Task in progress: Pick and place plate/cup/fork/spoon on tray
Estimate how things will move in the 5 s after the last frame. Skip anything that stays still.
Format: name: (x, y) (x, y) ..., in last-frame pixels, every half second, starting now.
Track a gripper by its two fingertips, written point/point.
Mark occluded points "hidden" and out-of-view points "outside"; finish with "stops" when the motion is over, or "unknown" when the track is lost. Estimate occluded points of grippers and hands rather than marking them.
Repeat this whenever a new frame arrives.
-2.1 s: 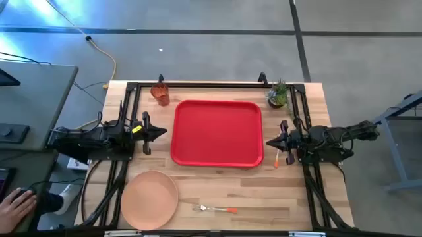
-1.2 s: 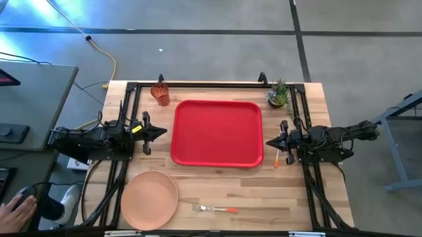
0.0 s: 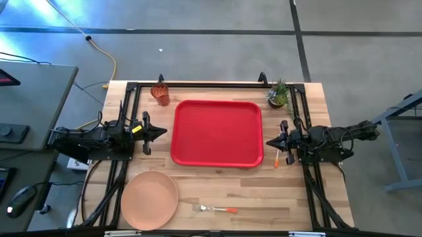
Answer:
robot's left gripper: (167, 131)/(167, 131) (167, 131)/(167, 131) (167, 131)/(167, 131) (165, 127)/(165, 127) (165, 118)/(166, 120) (165, 108)/(169, 113) (172, 113)/(176, 117) (193, 124)/(196, 130) (179, 152)/(181, 158) (162, 168)/(161, 174) (158, 169)/(158, 175)
robot's right gripper: (267, 143)/(267, 143) (267, 143)/(267, 143) (267, 143)/(267, 143) (267, 136)/(267, 136) (272, 130)/(272, 130) (272, 119)/(272, 119) (271, 111)/(271, 111) (272, 106)/(272, 106) (259, 113)/(260, 112) (253, 112)/(259, 106) (252, 116)/(256, 111)

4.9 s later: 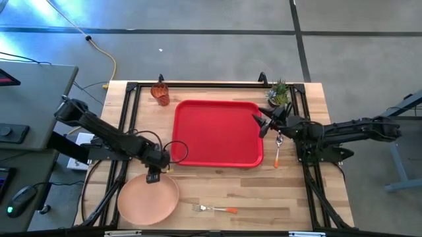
peach round plate: (148, 199) (154, 203) (174, 183) (198, 157) (221, 131) stops
orange-handled fork: (215, 209) (215, 209) (219, 209) (224, 209) (229, 209) stops
robot's left gripper: (159, 167)/(159, 173) (156, 173)/(156, 177) (166, 180)/(166, 180) (187, 149)/(187, 149) (203, 114)/(203, 115) (202, 118)/(203, 119) (201, 103)/(204, 107) (205, 107)/(207, 111) (195, 117)/(198, 120) (198, 124)/(200, 126) (195, 118)/(197, 122)
robot's right gripper: (252, 115)/(257, 109) (251, 121)/(255, 114) (250, 126)/(254, 119) (251, 126)/(255, 120) (260, 124)/(266, 118) (262, 125)/(267, 120) (263, 122)/(269, 118) (258, 124)/(262, 122) (258, 132)/(258, 132) (243, 132)/(243, 132) (251, 123)/(252, 122)

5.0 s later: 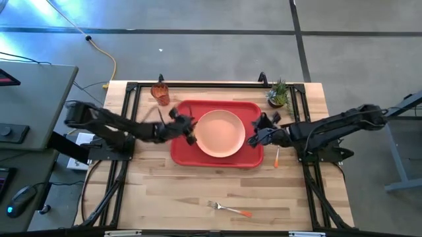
translucent red cup: (160, 94) (160, 94) (160, 94) (160, 94) (160, 96) (169, 102) (179, 108) (188, 112) stops
robot's left gripper: (195, 118)/(197, 122) (167, 76)/(170, 78) (156, 77)/(161, 79) (150, 85)/(158, 89) (152, 92)/(158, 96) (164, 86)/(164, 87) (182, 101)/(182, 101) (182, 103)/(183, 104) (180, 87)/(184, 92) (196, 106)/(198, 112) (192, 135)/(194, 139)
robot's right gripper: (251, 123)/(252, 122) (255, 119)/(255, 118) (255, 119)/(255, 119) (256, 117)/(256, 117) (253, 123)/(254, 123) (253, 124)/(254, 124) (252, 126)/(252, 125) (251, 128)/(251, 128) (248, 125)/(248, 125) (244, 136)/(244, 135) (249, 137)/(249, 137)

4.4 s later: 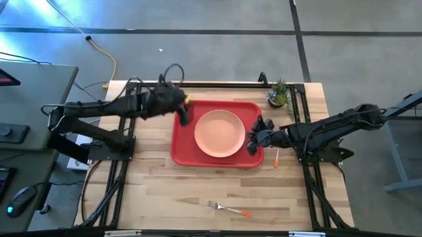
orange-handled spoon: (278, 151) (278, 151) (278, 151) (278, 151) (278, 151) (278, 151) (289, 157) (289, 157) (289, 157) (290, 155) (285, 155)
robot's left gripper: (192, 98)/(195, 103) (195, 135)/(197, 138) (199, 121)/(201, 124) (207, 99)/(209, 101) (197, 91)/(199, 94) (184, 87)/(185, 90) (186, 86)/(188, 88) (199, 92)/(200, 94) (202, 82)/(204, 84) (203, 92)/(205, 95) (203, 91)/(204, 93)
robot's right gripper: (245, 135)/(246, 134) (244, 142)/(244, 141) (271, 120)/(272, 119) (279, 138)/(286, 136) (273, 143)/(279, 142) (273, 148)/(279, 148) (279, 148)/(285, 147) (280, 152)/(285, 151) (285, 143)/(288, 141) (291, 146)/(292, 145) (271, 139)/(272, 138)

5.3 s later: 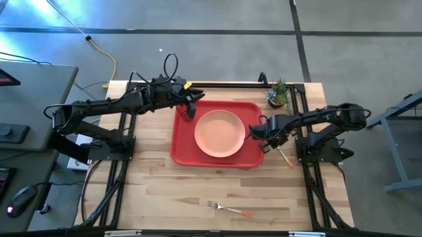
orange-handled spoon: (282, 154) hidden hidden hidden (257, 135) stops
robot's left gripper: (203, 92)/(204, 94) (202, 95)/(204, 97) (201, 95)/(202, 98) (199, 90)/(201, 92) (200, 97)/(201, 100) (199, 97)/(201, 100) (198, 95)/(200, 98) (199, 94)/(200, 96) (196, 93)/(197, 96) (192, 98)/(193, 100) (211, 131)/(212, 133)
robot's right gripper: (277, 144)/(278, 143) (276, 154)/(280, 152) (279, 148)/(280, 148) (258, 125)/(258, 125) (255, 131)/(256, 131) (250, 124)/(254, 124) (239, 128)/(242, 127) (240, 133)/(244, 132) (241, 153)/(245, 152) (247, 157)/(251, 156) (245, 173)/(247, 169)

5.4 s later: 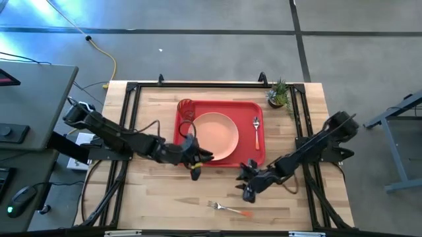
robot's left gripper: (213, 153)/(214, 156) (213, 157)/(214, 160) (213, 162)/(214, 165) (211, 167)/(211, 170) (211, 165)/(212, 168) (212, 155)/(213, 157) (208, 150)/(209, 153) (207, 143)/(208, 145) (210, 135)/(210, 136) (211, 136)/(212, 138) (213, 139)/(216, 144)
robot's right gripper: (235, 187)/(236, 180) (232, 199)/(233, 192) (230, 210)/(230, 203) (230, 209)/(228, 202) (235, 205)/(234, 198) (237, 197)/(237, 194) (239, 188)/(239, 188) (246, 178)/(246, 178) (257, 163)/(257, 163) (253, 166)/(253, 166) (245, 174)/(245, 174)

